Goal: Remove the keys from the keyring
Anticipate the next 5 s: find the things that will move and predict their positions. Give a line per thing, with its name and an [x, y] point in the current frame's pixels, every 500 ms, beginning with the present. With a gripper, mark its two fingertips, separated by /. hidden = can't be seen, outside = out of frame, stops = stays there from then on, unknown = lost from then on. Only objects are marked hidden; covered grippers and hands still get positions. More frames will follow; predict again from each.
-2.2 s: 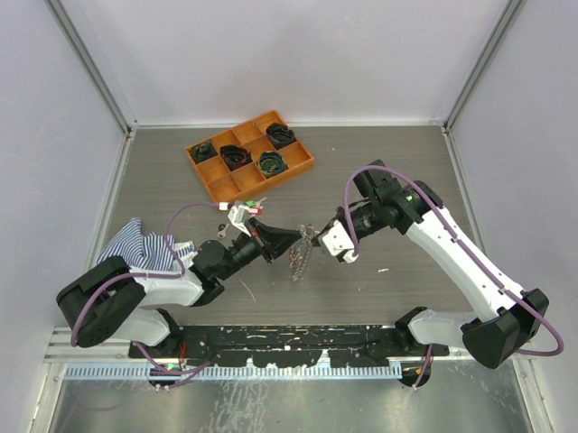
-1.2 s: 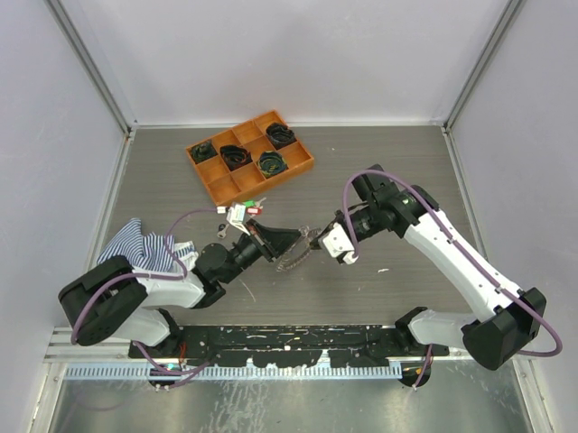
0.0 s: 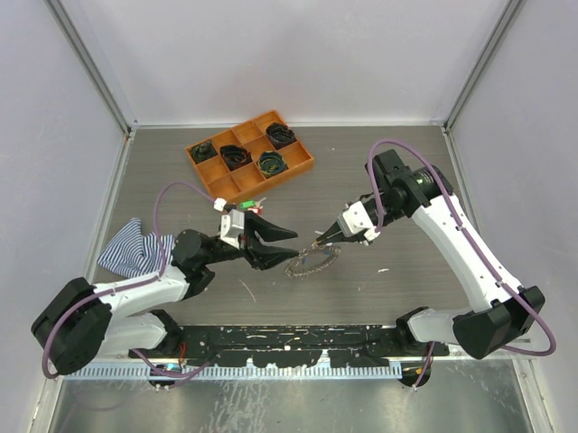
large metal keyring with small rings: [312, 260] [315, 262] [318, 265] [315, 263] [321, 260] [320, 257] [322, 257] stops
robot's left gripper: [297, 234]/[298, 250] [303, 230]/[301, 252] [311, 229]/[306, 248] [297, 230]/[296, 247] [296, 231]/[301, 261] [309, 230]/[316, 256] [320, 221]/[329, 245] [309, 215]/[313, 240] [319, 218]/[322, 240] [319, 217]/[324, 234] [325, 223]/[327, 232]
robot's right gripper: [317, 242]/[317, 241] [318, 244]/[318, 244] [318, 244]/[318, 244] [321, 243]/[320, 242] [321, 234]/[321, 233] [326, 232]/[326, 231] [328, 229]/[327, 228] [327, 224]/[327, 224] [326, 220]/[326, 220] [324, 222]/[324, 222] [320, 222]/[320, 222]

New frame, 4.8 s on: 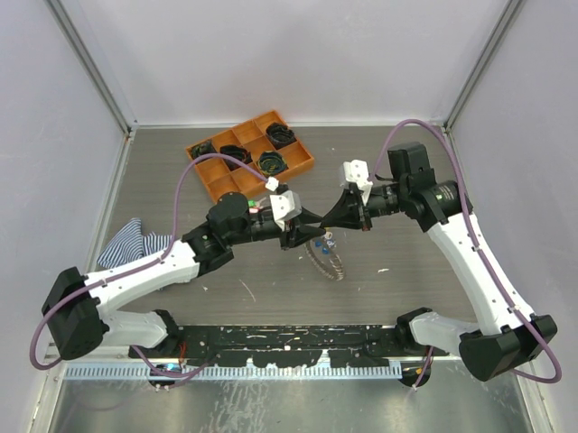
large metal keyring with small rings: [324, 255] [320, 249] [319, 248] [315, 249] [312, 251] [310, 252] [309, 250] [308, 247] [304, 242] [301, 239] [301, 237]
key with yellow tag: hidden hidden [321, 223] [315, 224] [314, 224] [312, 225] [309, 223] [304, 219] [296, 209] [291, 203] [292, 204]
robot's left gripper: [323, 221]/[326, 231] [327, 227]/[328, 230] [324, 225]/[324, 227] [317, 226]/[318, 227] [315, 227]/[315, 229] [316, 227]/[316, 228] [317, 226]/[317, 227] [308, 217]/[308, 219] [297, 204]/[298, 205] stops
robot's right gripper: [321, 222]/[321, 222] [318, 222]/[318, 222] [319, 225]/[318, 217] [331, 218]/[332, 202] [322, 232]/[320, 219] [311, 236]/[309, 225] [308, 232]/[308, 232] [307, 227]/[307, 227] [303, 216]/[303, 216] [303, 212]/[303, 212] [305, 208]/[305, 208]

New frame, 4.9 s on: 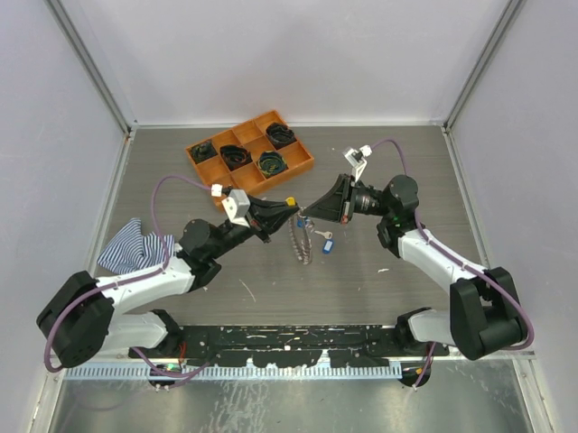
large metal keyring with small rings: [301, 238] [304, 228] [317, 219] [324, 220] [328, 224] [325, 222] [327, 227] [329, 226] [328, 221] hidden hidden
key with yellow tag: [292, 204] [294, 208] [266, 219] [252, 230] [244, 239] [240, 244] hidden hidden [240, 244] stops
robot's left gripper: [297, 204]/[297, 205] [299, 208]/[300, 209] [276, 221]/[277, 221] [237, 239]/[238, 239] [217, 240]/[231, 232] [237, 229]/[250, 225] [285, 242]/[301, 244] [306, 236]/[328, 232] [312, 226]/[347, 226] [312, 218]/[335, 220] [322, 215]/[324, 215]
robot's right gripper: [304, 209]/[304, 209] [309, 203]/[309, 203] [324, 198]/[324, 198] [331, 201]/[331, 201] [331, 202]/[331, 202] [332, 203]/[332, 203] [331, 206]/[331, 206] [331, 201]/[331, 201] [330, 200]/[330, 200] [329, 199]/[329, 199] [325, 201]/[325, 201]

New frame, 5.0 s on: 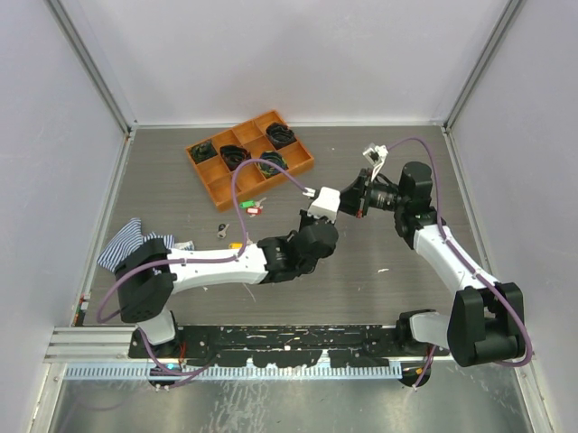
large metal keyring with small rings: hidden [318, 227] [299, 241] [302, 241] [305, 237] [306, 234] [308, 234] [304, 230] [302, 223] [307, 216] hidden
robot's left gripper: [321, 215]/[324, 216] [316, 221]/[318, 223] [296, 236]/[298, 238] [299, 237]/[301, 238] [300, 232]/[302, 233] [302, 228]/[304, 229] [305, 228]/[307, 228] [304, 227]/[306, 228] [298, 215]/[301, 216] [286, 209]/[288, 212] [292, 195]/[294, 198]
robot's right gripper: [325, 201]/[325, 201] [322, 206]/[324, 203] [324, 216]/[325, 205] [320, 251]/[316, 234] [319, 249]/[316, 229] [312, 243]/[311, 223] [309, 236]/[310, 220] [310, 226]/[311, 221] [311, 227]/[313, 214] [316, 219]/[319, 204] [305, 218]/[311, 199]

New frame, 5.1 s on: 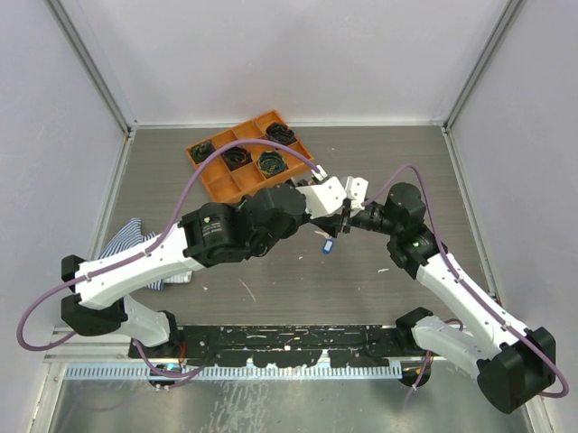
robot's left gripper: [294, 194]/[296, 197] [296, 197]/[298, 200] [294, 197]/[296, 200] [295, 198]/[298, 201] [298, 199]/[301, 202] [298, 199]/[300, 202] [299, 199]/[301, 202] [299, 200]/[301, 202] [299, 204]/[301, 207] [295, 209]/[297, 211] [283, 219]/[286, 221]
robot's right gripper: [306, 216]/[312, 197] [308, 207]/[314, 192] [309, 207]/[314, 196] [309, 209]/[314, 195] [310, 207]/[316, 193] [309, 213]/[314, 196] [311, 208]/[316, 195] [313, 203]/[316, 196] [312, 204]/[315, 198] [312, 204]/[313, 204] [309, 208]/[309, 207]

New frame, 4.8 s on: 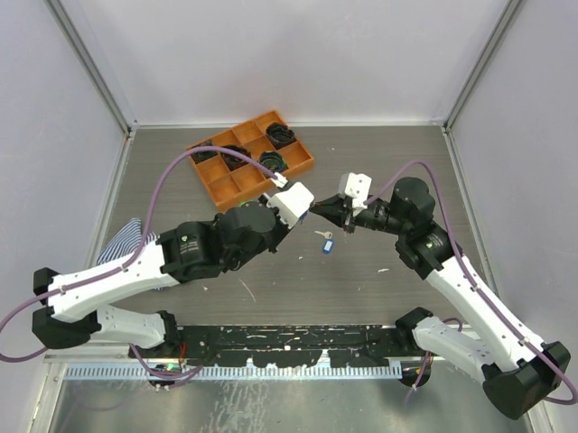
large metal keyring with small rings: [294, 221] [286, 232] [294, 236] [302, 237] hidden [310, 253] [304, 248] [306, 237] [313, 220] [318, 244] [319, 244]
robot's left gripper: [286, 214]/[288, 217] [283, 226]/[286, 228] [285, 231]/[296, 240] [271, 248]/[285, 263] [274, 235]/[288, 253] [281, 216]/[289, 226] [288, 214]/[295, 226] [270, 223]/[278, 234] [281, 233]/[287, 242] [302, 221]/[308, 235] [307, 215]/[314, 224]
robot's right gripper: [312, 205]/[312, 204] [309, 212]/[309, 211] [318, 213]/[318, 213] [324, 211]/[324, 211] [332, 214]/[332, 213] [329, 222]/[328, 222] [326, 220]/[325, 220] [325, 221]/[325, 220] [331, 210]/[331, 210] [330, 221]/[330, 220] [327, 222]/[327, 221]

